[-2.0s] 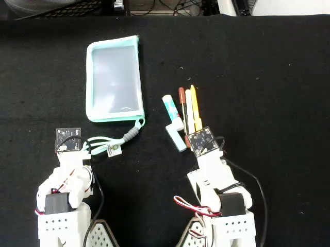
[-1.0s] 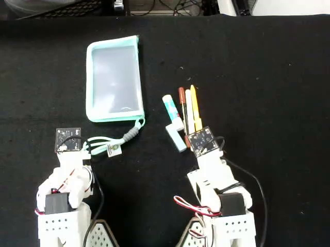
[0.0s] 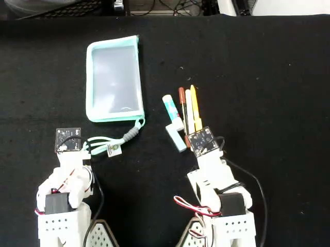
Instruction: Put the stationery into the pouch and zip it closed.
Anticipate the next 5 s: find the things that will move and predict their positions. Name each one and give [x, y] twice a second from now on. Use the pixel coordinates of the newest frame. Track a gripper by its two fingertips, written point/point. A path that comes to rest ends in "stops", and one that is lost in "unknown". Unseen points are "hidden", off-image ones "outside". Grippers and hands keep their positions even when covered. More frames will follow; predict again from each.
left gripper: [68, 154]/[77, 154] [68, 154]/[77, 154] [43, 162]/[52, 158] [25, 171]/[33, 166] stops
right gripper: [196, 160]/[205, 156] [174, 164]/[185, 156] [156, 150]/[169, 139] [144, 136]/[158, 123] [139, 131]/[155, 116] [131, 133]/[149, 121] [128, 136]/[145, 126] [126, 138]/[142, 130] [124, 138]/[140, 132] [125, 139]/[137, 134] [143, 133]/[151, 129]

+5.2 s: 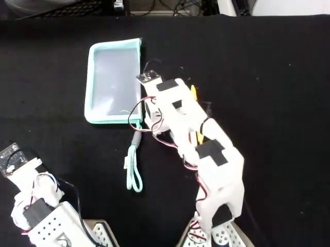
right gripper: [154, 129]/[161, 125] [138, 136]/[150, 127] [130, 139]/[144, 129] [127, 138]/[142, 130] [126, 137]/[140, 130] [127, 137]/[139, 131] [130, 136]/[141, 132] [134, 135]/[144, 130] [131, 135]/[142, 130] [130, 137]/[139, 133] [151, 130]/[159, 127]

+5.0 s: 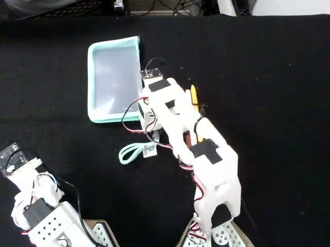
mint-edged clear zip pouch: [115, 80] [121, 88] [127, 98] [127, 98] [126, 95] [125, 93] [124, 90] [123, 87] [119, 89] [126, 100] [139, 105]
left gripper: [25, 171]/[33, 166] [25, 171]/[33, 166] [25, 171]/[33, 166] [25, 171]/[33, 166] [30, 148]/[38, 144] [35, 125]/[43, 122] [38, 107]/[47, 104] [37, 106]/[45, 103] [38, 107]/[45, 102] [54, 109]/[62, 105] [78, 111]/[87, 110]
right gripper: [151, 130]/[159, 127] [156, 144]/[164, 139] [161, 155]/[169, 150] [160, 155]/[167, 149] [157, 146]/[164, 140] [154, 137]/[161, 131] [149, 126]/[156, 120] [135, 110]/[142, 104] [118, 110]/[125, 103] [109, 111]/[114, 102] [109, 95]/[115, 85]

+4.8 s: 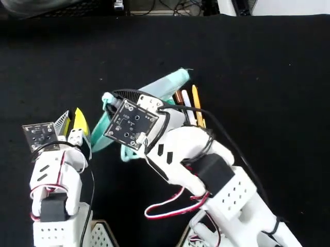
mint-edged clear zip pouch: [137, 107] [142, 102] [134, 105] [139, 101] [140, 102] [137, 111] [133, 121] [133, 123] [134, 123] [139, 114] [144, 105]
left gripper: [69, 111]/[77, 108] [92, 112]/[101, 112] [96, 114]/[105, 114] [92, 114]/[102, 114] stops
right gripper: [108, 103]/[112, 94] [110, 83]/[119, 73] [104, 67]/[113, 56] [117, 63]/[126, 53] [122, 69]/[131, 59] [116, 91]/[123, 81] [110, 113]/[116, 102] [110, 111]/[117, 101] [113, 104]/[121, 93] [130, 116]/[137, 105] [147, 128]/[153, 117]

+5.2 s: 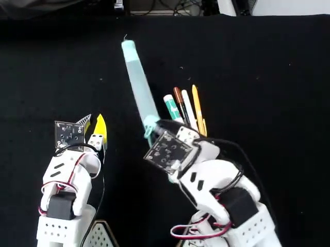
mint-edged clear zip pouch: [146, 102] [125, 106] [113, 109] [109, 107] [97, 112] [87, 115] [85, 111] [86, 112] [92, 124] [95, 126] [95, 126]
left gripper: [91, 114]/[100, 114] [91, 114]/[100, 114] [88, 114]/[97, 114] [86, 115]/[98, 114] [90, 116]/[107, 116] [91, 116]/[112, 117] [84, 115]/[105, 115] [76, 114]/[97, 113] [65, 115]/[85, 111] stops
right gripper: [154, 132]/[159, 122] [140, 158]/[145, 149] [143, 157]/[148, 148] [145, 148]/[150, 140] [136, 141]/[141, 133] [128, 135]/[133, 127] [120, 134]/[125, 125] [120, 137]/[124, 128] [143, 154]/[148, 145] [149, 160]/[156, 145] [149, 163]/[156, 149]

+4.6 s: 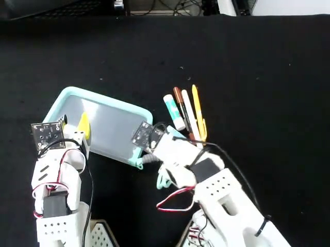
mint-edged clear zip pouch: [95, 126] [95, 126] [95, 126] [93, 118] [91, 110] [85, 103] [85, 110] [85, 116] [87, 117] [90, 119] [93, 115]
left gripper: [65, 115]/[85, 112] [65, 115]/[85, 112] [65, 115]/[85, 112] [61, 116]/[82, 113] [57, 117]/[79, 113] [46, 117]/[70, 113] [50, 117]/[75, 114] [53, 116]/[80, 113] [61, 111]/[87, 110] [79, 112]/[104, 115] [73, 109]/[99, 111]
right gripper: [153, 157]/[161, 142] [147, 164]/[155, 151] [147, 163]/[152, 154] [142, 145]/[147, 136] [137, 127]/[142, 118] [110, 107]/[115, 97] [110, 109]/[115, 99] [111, 111]/[116, 101] [115, 117]/[120, 105] [120, 114]/[126, 102] [125, 107]/[131, 95]

